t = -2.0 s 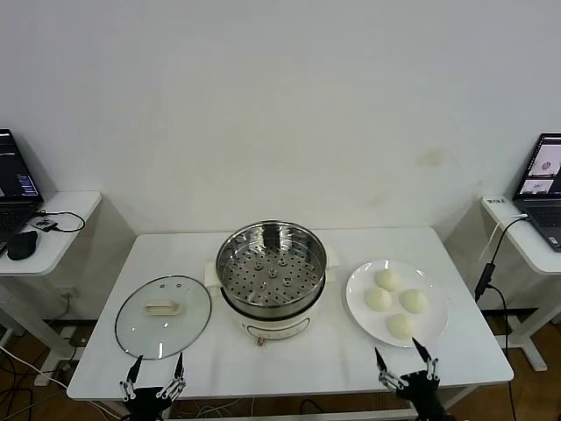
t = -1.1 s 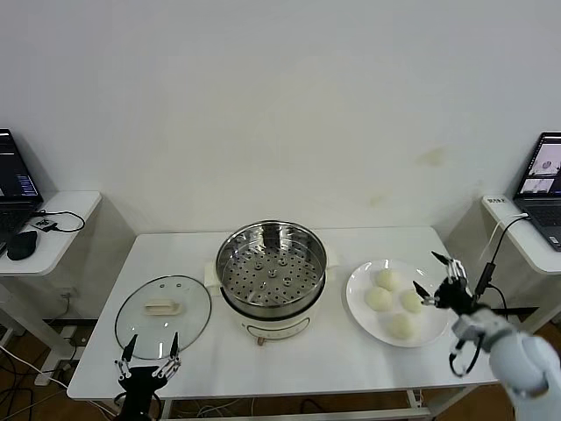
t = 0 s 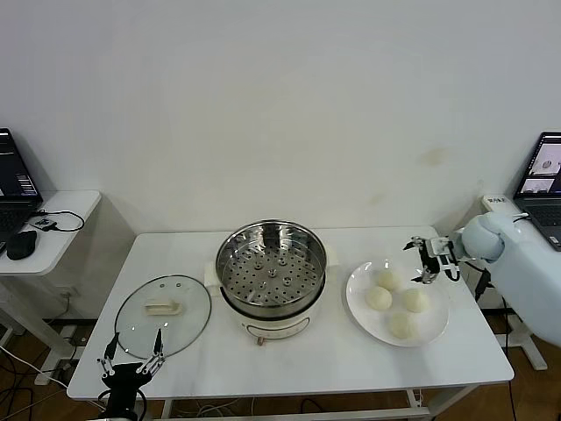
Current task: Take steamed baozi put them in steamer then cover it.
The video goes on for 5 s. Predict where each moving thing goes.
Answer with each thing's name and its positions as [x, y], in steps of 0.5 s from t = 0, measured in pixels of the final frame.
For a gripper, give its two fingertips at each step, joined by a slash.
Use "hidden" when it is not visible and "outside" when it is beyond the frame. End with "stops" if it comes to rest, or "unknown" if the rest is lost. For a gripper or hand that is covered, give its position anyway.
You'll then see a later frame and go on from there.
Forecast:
white baozi: [388, 280] [388, 280] [388, 280] [388, 280] [388, 280] [388, 271] [376, 227] [315, 217] [279, 232] [266, 244] [270, 246]
robot's right gripper: [404, 253]/[410, 283] [395, 264]/[403, 291] [392, 268]/[399, 293] [391, 271]/[396, 291] [392, 272]/[396, 289] [392, 262]/[396, 278] [381, 219]/[385, 237] [319, 201]/[327, 220] [271, 224]/[284, 239] [262, 237]/[277, 247] [263, 240]/[283, 250]

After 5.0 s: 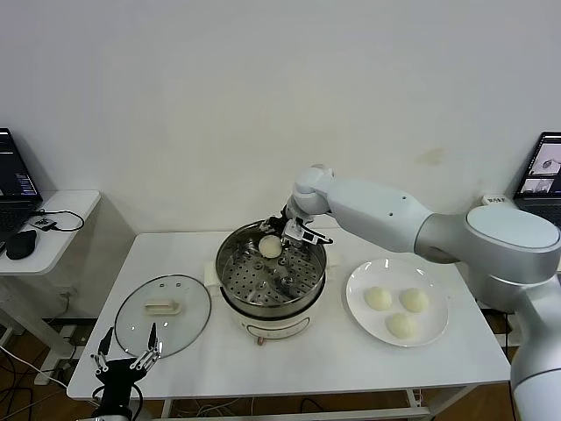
white baozi: [379, 299] [379, 299] [379, 299] [379, 299] [379, 299] [379, 299] [379, 293] [380, 288] [360, 251] [296, 231] [259, 250]
robot's right gripper: [263, 240]/[284, 250] [274, 224]/[300, 243] [346, 224]/[362, 254] [391, 255]/[402, 286] [386, 276]/[396, 306] [376, 288]/[385, 316] [377, 289]/[385, 312] [379, 284]/[385, 304] [370, 236]/[375, 258] [305, 217]/[308, 241] [253, 241]/[255, 265]

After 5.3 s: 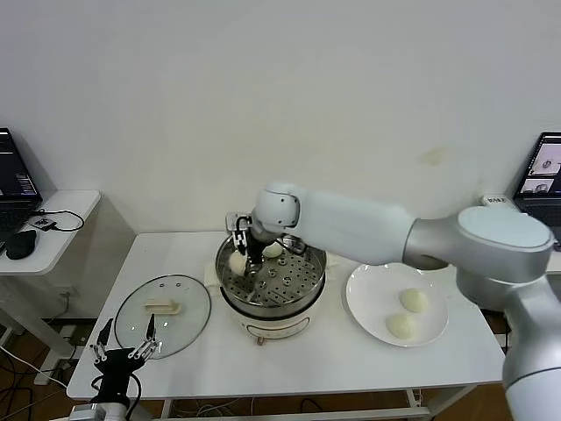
white baozi: [401, 326] [401, 326] [401, 326] [401, 326] [401, 326] [401, 326] [401, 326] [402, 307] [352, 264] [306, 237] [273, 273]
robot's right gripper: [244, 253]/[246, 276] [245, 251]/[248, 280] [282, 233]/[291, 264] [365, 257]/[379, 290] [402, 295]/[416, 328] [405, 311]/[417, 342] [399, 315]/[408, 340] [400, 304]/[407, 325] [380, 243]/[387, 265] [304, 222]/[314, 245] [263, 266]/[279, 284]

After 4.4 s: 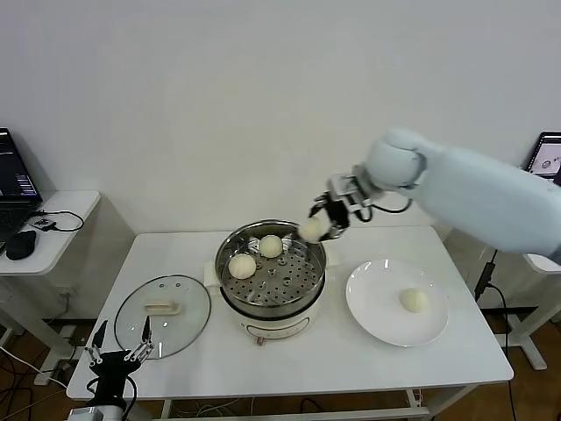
white baozi: [312, 230] [280, 266] [266, 286] stops
white baozi: [414, 301] [414, 301] [414, 301] [414, 301] [414, 301] [414, 301] [414, 301] [414, 301] [412, 294] [409, 278] [385, 250]
robot's right gripper: [320, 218]/[328, 241] [266, 258]/[282, 277] [256, 281]/[276, 296] [253, 279]/[282, 297] [279, 245]/[303, 271] [363, 241]/[375, 272] [413, 269]/[421, 300] [417, 283]/[425, 313] [414, 290]/[420, 315] [415, 289]/[418, 307] [398, 247]/[401, 267]

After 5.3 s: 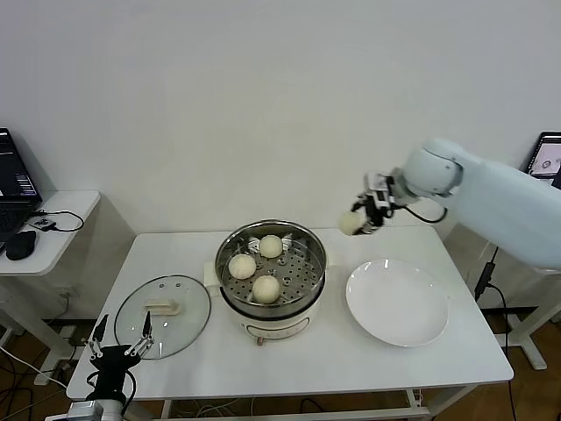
white baozi: [352, 223] [293, 239] [288, 261] [290, 267] stops
robot's left gripper: [104, 316]/[145, 313] [101, 317]/[143, 313] [101, 317]/[142, 313] [101, 317]/[143, 313] [101, 317]/[142, 313] [101, 316]/[143, 311] [103, 317]/[145, 314] [115, 301]/[149, 314] [135, 294]/[149, 316] [141, 285]/[150, 307] [150, 280]/[157, 302]
robot's right gripper: [363, 218]/[365, 238] [300, 226]/[301, 247] [291, 252]/[291, 273] [292, 258]/[293, 279] [296, 252]/[296, 282] [301, 228]/[296, 260] [331, 208]/[307, 234] [410, 232]/[375, 245] [486, 268]/[442, 274] [503, 292]/[457, 295] [505, 302]/[459, 306]

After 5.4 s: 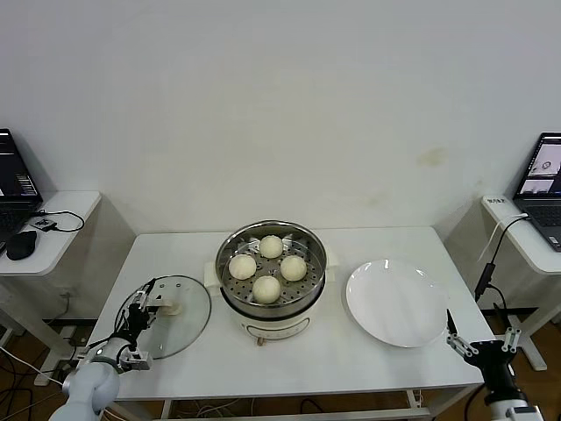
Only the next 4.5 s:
glass lid with cream handle: [163, 318] [162, 316] [154, 313] [166, 294] [178, 275] [202, 260] [236, 256] [259, 259] [271, 262] [273, 263]
robot's left gripper: [151, 277]/[158, 298] [158, 284]/[161, 292] [153, 287]/[154, 289] [132, 268]/[133, 269] [135, 237]/[136, 240] [187, 227]/[188, 229] [225, 218]/[225, 221] [253, 221]/[253, 223] [267, 228]/[268, 230] [271, 230]/[272, 232]
robot's right gripper: [499, 305]/[454, 309] [494, 306]/[449, 311] [488, 305]/[444, 310] [483, 302]/[439, 308] [483, 305]/[439, 310] [480, 312]/[436, 315] [472, 318]/[429, 320] [468, 323]/[426, 325] [464, 324]/[422, 326] [460, 326]/[419, 328]

